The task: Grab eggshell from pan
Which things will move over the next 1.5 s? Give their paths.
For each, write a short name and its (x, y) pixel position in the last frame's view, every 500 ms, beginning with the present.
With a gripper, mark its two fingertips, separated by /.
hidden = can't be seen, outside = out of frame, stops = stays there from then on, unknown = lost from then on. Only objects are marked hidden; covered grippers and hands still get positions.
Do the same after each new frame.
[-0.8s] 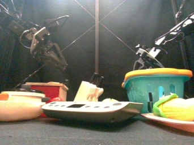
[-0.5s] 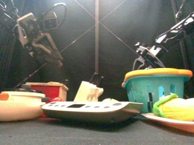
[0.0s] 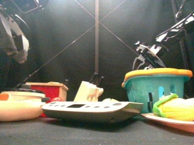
toy eggshell: (5, 99) (5, 99) (7, 99) (9, 98)
left gripper: (20, 63)/(24, 62) (4, 82)/(16, 86) (6, 89)/(16, 91) (8, 97)/(17, 96)

